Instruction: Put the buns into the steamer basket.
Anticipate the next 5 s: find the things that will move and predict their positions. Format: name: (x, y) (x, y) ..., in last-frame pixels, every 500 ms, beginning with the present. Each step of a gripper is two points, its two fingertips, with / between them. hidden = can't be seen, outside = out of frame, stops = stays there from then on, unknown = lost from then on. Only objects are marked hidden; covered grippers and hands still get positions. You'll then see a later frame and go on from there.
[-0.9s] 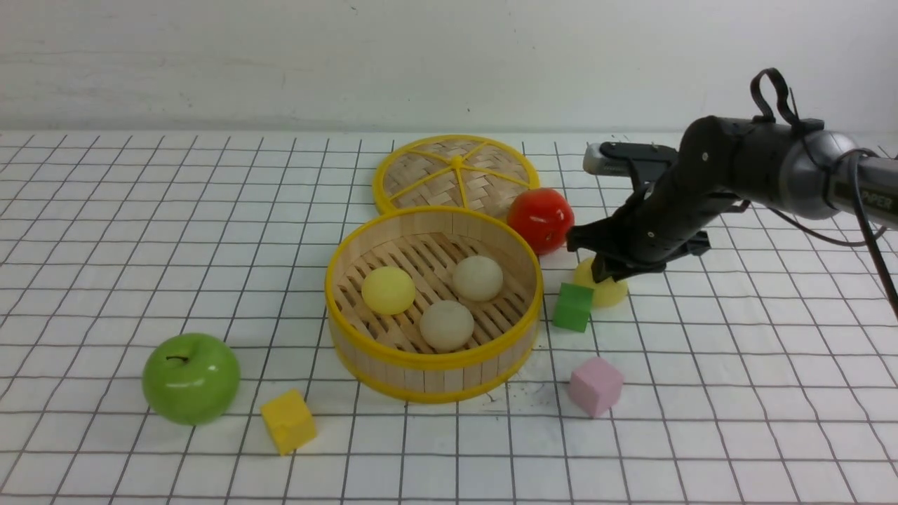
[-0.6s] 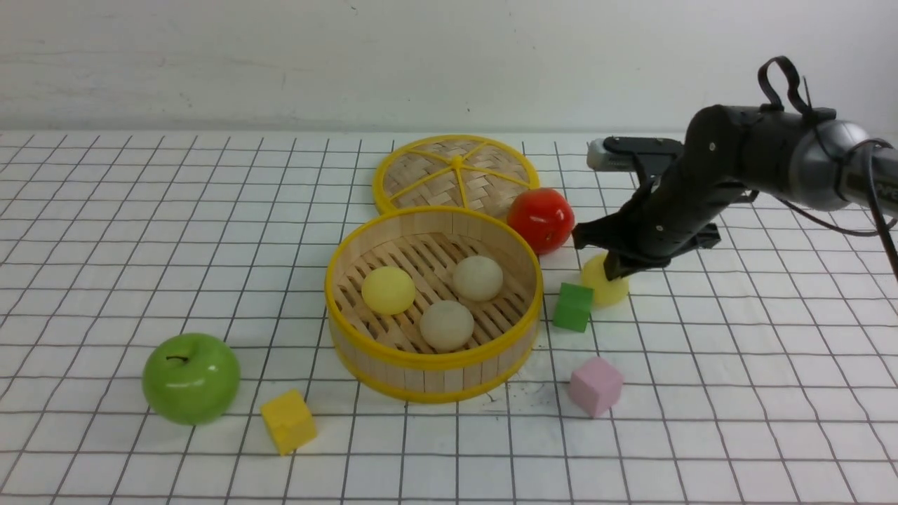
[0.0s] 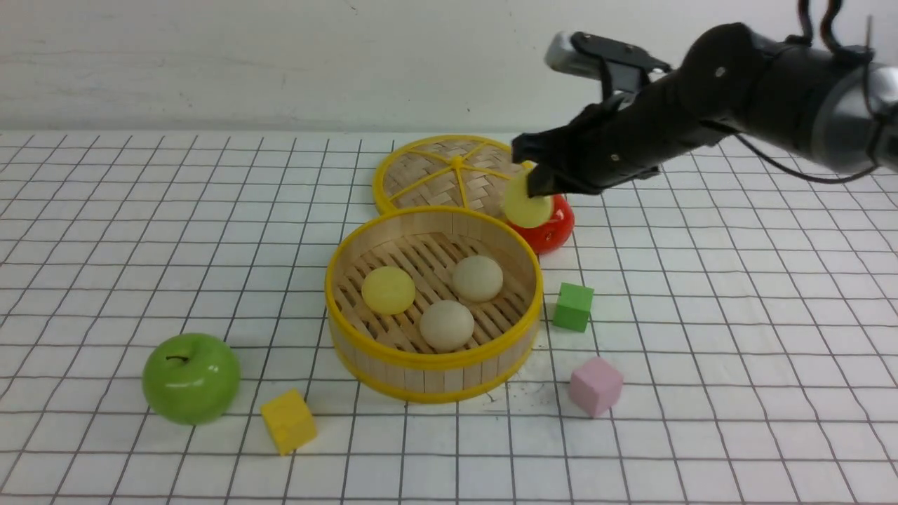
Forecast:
yellow bun: (528, 201) (474, 223) (421, 245) (409, 255) stops
robot's right gripper: (530, 185)/(532, 186) (415, 237)/(419, 237) (418, 247)/(447, 243) (479, 236)/(504, 234) (584, 220)/(590, 218) (645, 270)/(645, 270) (779, 312)/(780, 312) (851, 377)/(853, 377) outside outside outside

